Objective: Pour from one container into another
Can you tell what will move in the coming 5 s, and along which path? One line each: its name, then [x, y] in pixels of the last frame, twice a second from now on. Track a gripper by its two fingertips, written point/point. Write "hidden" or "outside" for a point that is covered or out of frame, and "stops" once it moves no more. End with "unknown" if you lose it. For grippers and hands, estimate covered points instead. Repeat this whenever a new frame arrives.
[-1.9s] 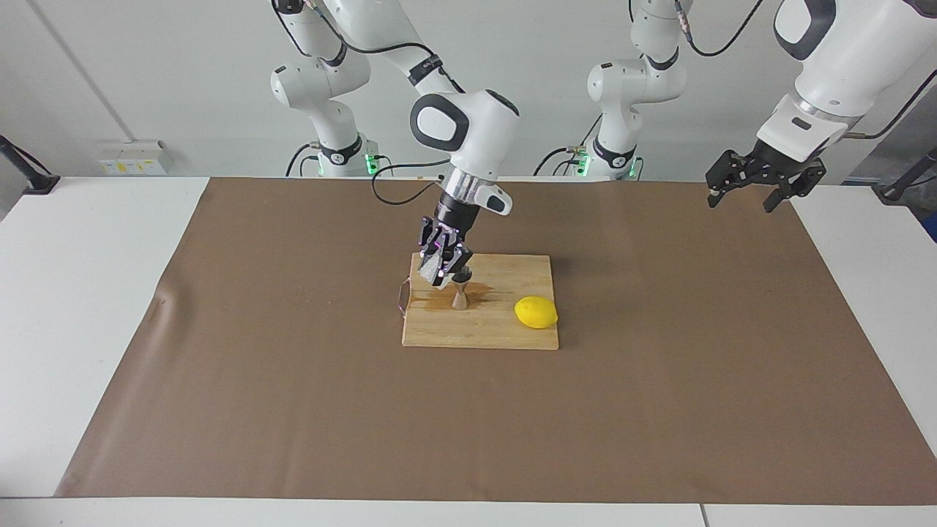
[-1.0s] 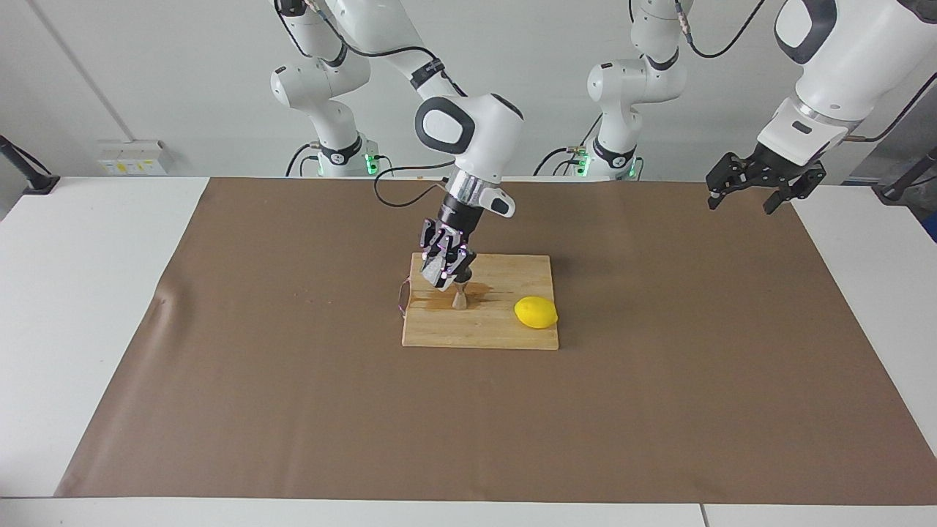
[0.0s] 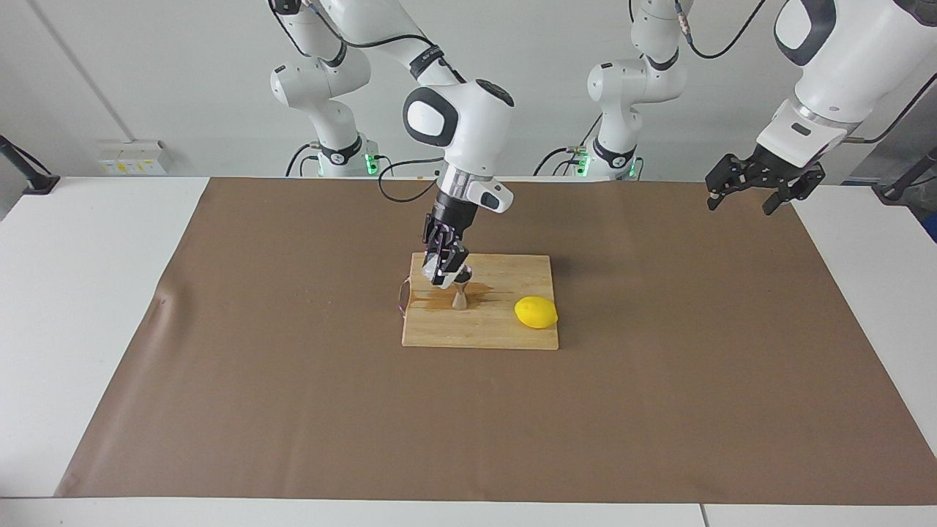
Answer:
small clear plastic cup: [438, 271] [433, 268] [411, 270] [370, 279] [333, 284] [312, 286] stops
robot's right gripper: [437, 283]/[428, 271] [425, 282]/[422, 268] [402, 286]/[403, 269] [357, 297]/[359, 279] [323, 303]/[326, 285] [306, 302]/[308, 285] [304, 304]/[308, 282] [289, 306]/[296, 273] [253, 287]/[275, 253] [274, 246]/[314, 220] [248, 231]/[304, 222]

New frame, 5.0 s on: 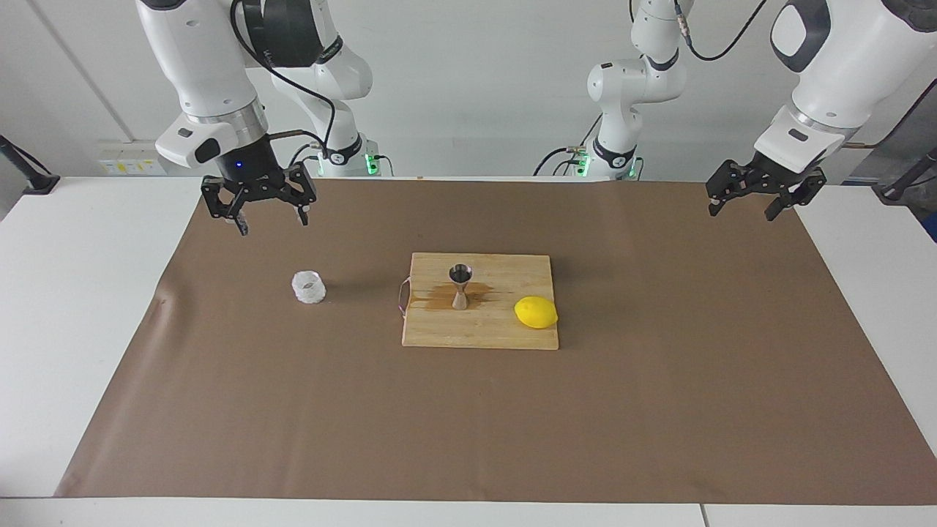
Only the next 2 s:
robot's right gripper: [248, 231]/[303, 222] [249, 190]/[300, 195] [246, 185]/[297, 191] [245, 185]/[296, 192] [238, 186]/[289, 193]

